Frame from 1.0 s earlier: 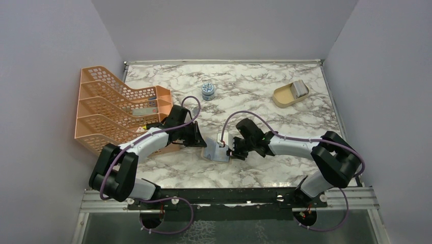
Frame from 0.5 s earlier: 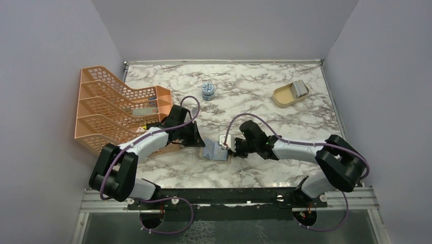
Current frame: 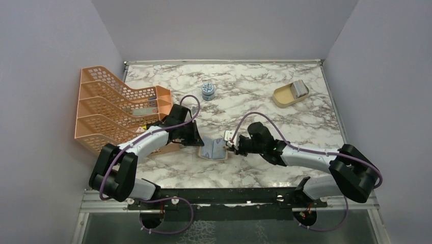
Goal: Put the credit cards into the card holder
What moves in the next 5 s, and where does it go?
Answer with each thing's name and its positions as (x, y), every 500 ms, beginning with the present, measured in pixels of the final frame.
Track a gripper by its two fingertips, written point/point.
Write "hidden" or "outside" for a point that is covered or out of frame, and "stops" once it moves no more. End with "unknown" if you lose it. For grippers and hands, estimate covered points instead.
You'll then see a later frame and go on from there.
robot's left gripper: (203, 144)/(203, 144) (207, 142)/(209, 142) (211, 143)/(213, 142) (211, 145)/(214, 144) (208, 146)/(212, 145) (208, 148)/(212, 147) (210, 149)/(213, 148) stops

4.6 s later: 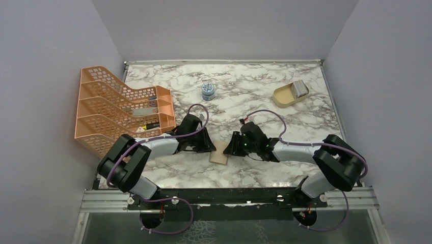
robot's left gripper: (213, 150)/(216, 149) (213, 150)/(215, 149) (213, 150)/(216, 149) (214, 150)/(216, 149) (214, 150)/(216, 149) (214, 150)/(216, 149) (214, 150)/(217, 149) (214, 150)/(217, 149) (214, 150)/(217, 149) (213, 151)/(217, 150) (206, 134)/(218, 132)
robot's right gripper: (224, 152)/(227, 153) (223, 153)/(226, 153) (221, 150)/(224, 150) (223, 150)/(225, 150) (223, 150)/(226, 150) (223, 153)/(226, 153) (222, 152)/(224, 152) (223, 152)/(225, 151) (223, 152)/(225, 152) (223, 152)/(225, 151) (224, 140)/(232, 139)

